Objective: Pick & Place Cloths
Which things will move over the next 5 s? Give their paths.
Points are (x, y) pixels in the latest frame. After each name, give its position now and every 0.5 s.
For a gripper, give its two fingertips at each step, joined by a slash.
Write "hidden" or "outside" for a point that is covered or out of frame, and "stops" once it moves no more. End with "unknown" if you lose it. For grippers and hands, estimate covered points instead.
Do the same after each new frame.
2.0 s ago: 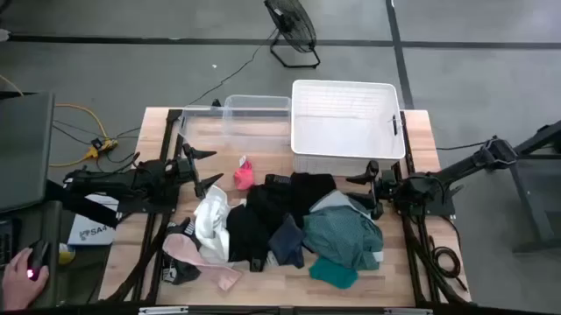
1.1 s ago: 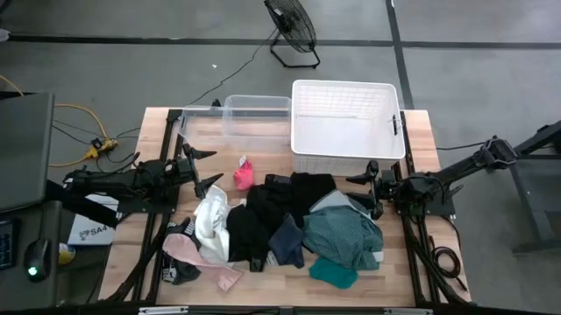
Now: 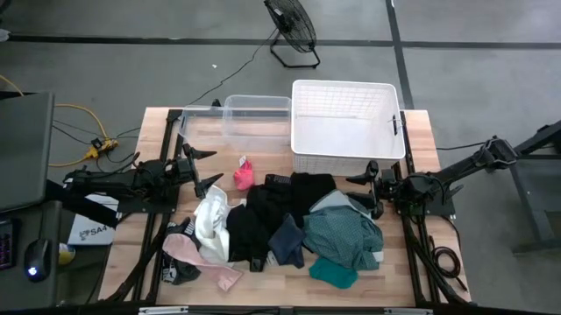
teal checked shirt: (343, 231) (343, 231) (343, 231) (343, 231) (343, 231) (343, 231) (343, 231) (345, 233) (345, 233) (335, 214) (330, 188)
robot's right gripper: (347, 193)/(345, 181) (347, 191)/(344, 182) (340, 200)/(342, 188) (350, 230)/(352, 216) (353, 239)/(355, 225) (347, 237)/(348, 223) (338, 239)/(337, 219) (339, 245)/(337, 227) (339, 236)/(339, 234) (334, 220)/(334, 217) (333, 181)/(334, 177)

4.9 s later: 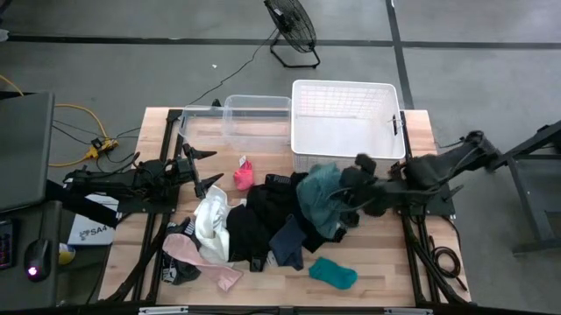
teal checked shirt: (328, 199) (337, 144) (376, 149) (392, 125) (378, 103) (363, 87) (340, 101) (336, 122) (344, 130) (338, 132) (336, 133)
robot's right gripper: (331, 191)/(332, 188) (352, 137)/(354, 134) (386, 138)/(386, 133) (400, 108)/(401, 104) (406, 68)/(410, 65) (371, 64)/(375, 62) (344, 82)/(347, 80) (334, 114)/(336, 113) (345, 126)/(350, 122) (344, 133)/(355, 122) (350, 139)/(361, 130)

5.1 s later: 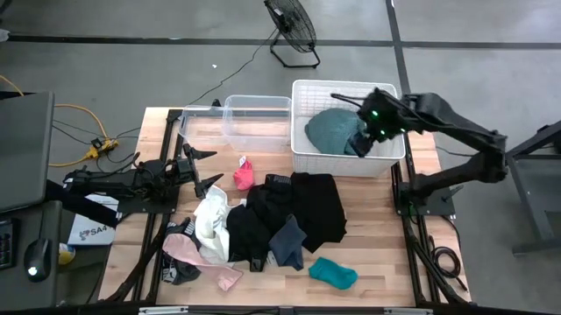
turquoise sock: (333, 273) (333, 273) (333, 273) (333, 273) (332, 272) (327, 265) (314, 244) (278, 192) (265, 134) (258, 134) (257, 135)
robot's left gripper: (218, 155)/(224, 176) (218, 155)/(224, 176) (218, 155)/(224, 176) (218, 155)/(224, 176) (218, 155)/(224, 176) (218, 155)/(224, 176) (218, 155)/(224, 176) (218, 155)/(223, 174) (206, 136)/(216, 153) (225, 140)/(236, 159) (238, 136)/(249, 157)
robot's right gripper: (352, 144)/(362, 135) (349, 207)/(355, 194) (336, 265)/(341, 250) (342, 283)/(339, 267) (341, 278)/(339, 267) (337, 268)/(337, 268) (324, 250)/(324, 250) (287, 199)/(287, 199) (270, 144)/(270, 144) (262, 146)/(262, 146) (260, 136)/(260, 136)

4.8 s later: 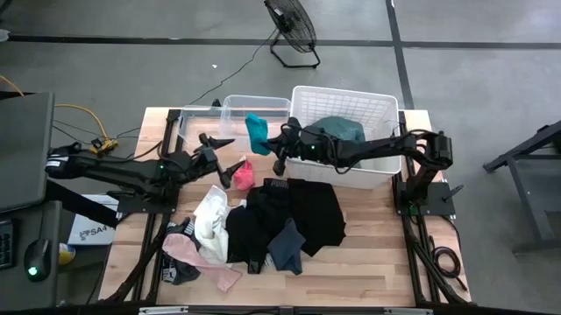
turquoise sock: (258, 134) (256, 138) (255, 142) (249, 140) (241, 133) (232, 127) (207, 114) (203, 113) (204, 116) (207, 128) (207, 129)
robot's left gripper: (236, 140)/(246, 160) (239, 130)/(250, 153) (250, 135)/(258, 158) (252, 138)/(258, 155) (253, 144)/(254, 145) (231, 122)/(231, 122) (199, 106)/(199, 106) (195, 110)/(195, 110) (200, 115)/(200, 115) (194, 109)/(203, 111) (218, 126)/(225, 132)
robot's right gripper: (261, 142)/(261, 142) (260, 139)/(260, 139) (257, 149)/(257, 149) (256, 155)/(256, 155) (256, 158)/(256, 157) (272, 156)/(276, 143) (277, 155)/(282, 140) (276, 154)/(281, 140) (276, 154)/(281, 140) (278, 156)/(283, 142) (279, 160)/(284, 146)

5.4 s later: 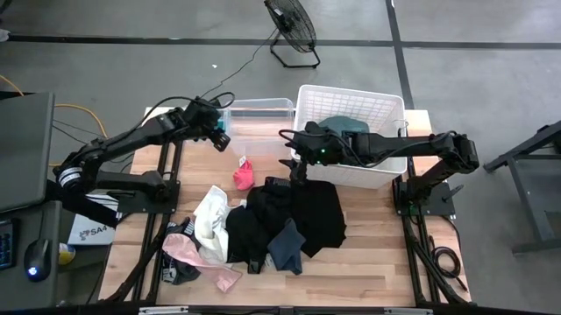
bright pink sock: (244, 175) (244, 175) (244, 175) (244, 174) (245, 174) (244, 173) (234, 169) (219, 155) (204, 133) (202, 125) (202, 119)
robot's left gripper: (218, 124)/(225, 131) (235, 147)/(238, 156) (230, 165)/(236, 172) (233, 174)/(240, 179) (239, 178)/(247, 182) (240, 176)/(243, 178) (236, 179)/(236, 179) (212, 161)/(212, 161) (197, 136)/(197, 136) (196, 123)/(196, 123) (199, 121)/(199, 121)
robot's right gripper: (280, 161)/(285, 147) (281, 162)/(286, 148) (286, 166)/(293, 152) (297, 188)/(303, 173) (313, 207)/(320, 193) (315, 200)/(324, 187) (315, 200)/(324, 187) (315, 199)/(324, 186) (315, 198)/(324, 185) (309, 206)/(315, 192) (300, 213)/(303, 197)

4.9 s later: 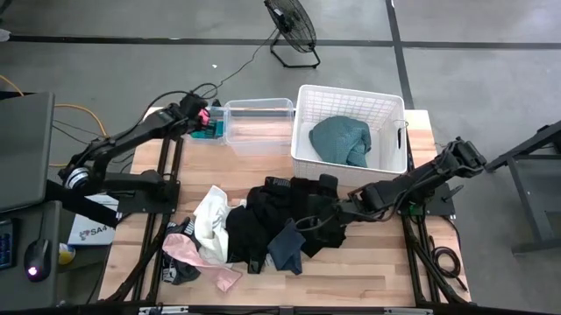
bright pink sock: (201, 118) (205, 123) (203, 132) stops
large black garment: (316, 215) (316, 215) (316, 215) (317, 215) (317, 215) (317, 215) (319, 217) (314, 211) (313, 171) (331, 124) (335, 139)
robot's right gripper: (301, 214)/(304, 198) (301, 212)/(304, 196) (306, 218)/(309, 202) (327, 232)/(329, 217) (326, 224)/(328, 211) (327, 223)/(327, 218) (329, 220)/(329, 219) (322, 197)/(322, 196) (333, 152)/(333, 151) (351, 106)/(352, 106) (368, 121)/(368, 120)

